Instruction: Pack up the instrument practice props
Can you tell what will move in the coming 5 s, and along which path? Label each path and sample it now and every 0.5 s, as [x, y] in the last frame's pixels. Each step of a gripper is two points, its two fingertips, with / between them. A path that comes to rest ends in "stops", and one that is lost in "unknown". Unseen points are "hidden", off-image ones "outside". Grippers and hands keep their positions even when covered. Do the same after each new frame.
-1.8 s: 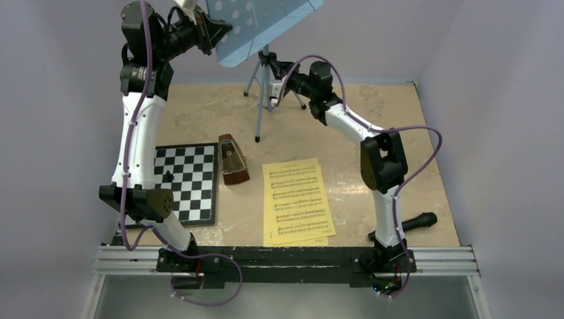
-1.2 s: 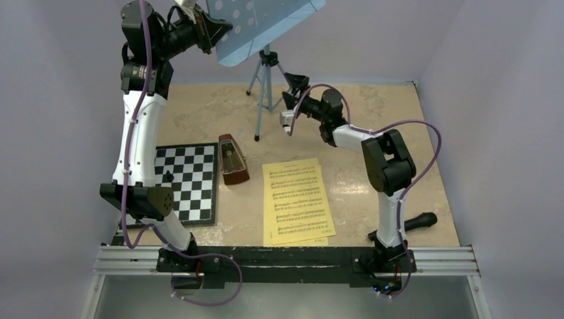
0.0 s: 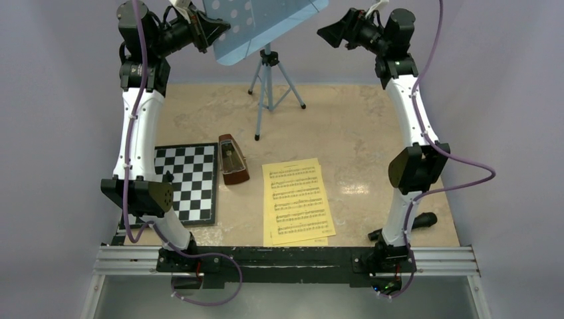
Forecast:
light blue music stand: [265, 46] [266, 46] [266, 46] [281, 40] [312, 33] [351, 58] [351, 68] [338, 69] [336, 68] [336, 68] [342, 70]
robot's left gripper: [230, 24]/[230, 24] [230, 26]/[230, 27] [231, 27]/[231, 27] [239, 21]/[239, 21] [261, 8]/[262, 9] [274, 32]/[274, 33] [298, 80]/[298, 80] [308, 62]/[308, 62] [298, 56]/[298, 56] stops
robot's right gripper: [317, 32]/[332, 30] [307, 17]/[323, 21] [304, 10]/[317, 14] [318, 10]/[329, 13] outside [408, 35]/[433, 31] [420, 94]/[446, 94] [386, 71]/[409, 66] [358, 110]/[386, 100] [342, 131]/[363, 121] [337, 124]/[347, 118]

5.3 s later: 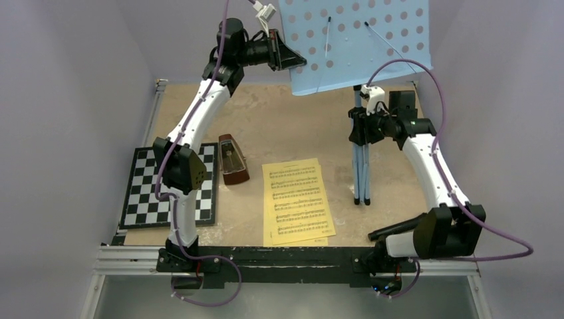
light blue music stand: [357, 76] [353, 99] [344, 118] [337, 135] [336, 137] [334, 138] [333, 138] [330, 138] [319, 139] stops
black microphone: [405, 226] [405, 226] [405, 226] [405, 226] [405, 226] [405, 226] [405, 226] [408, 225] [432, 218] stops
robot's left gripper: [306, 61]/[306, 61] [307, 82]/[309, 82] [300, 103]/[303, 102] [301, 116]/[308, 115] [292, 119]/[305, 116] [273, 104]/[292, 99] [245, 67]/[265, 64] [227, 63]/[248, 61] [219, 63]/[240, 63] [219, 69]/[240, 69] [214, 69]/[236, 72]
robot's right gripper: [349, 138]/[360, 133] [350, 159]/[359, 157] [349, 156]/[349, 156] [349, 160]/[349, 160] [349, 159]/[349, 159] [341, 162]/[362, 156] [333, 179]/[348, 173] [345, 177]/[346, 177] [335, 180]/[350, 173] [333, 180]/[346, 175] [336, 164]/[338, 164]

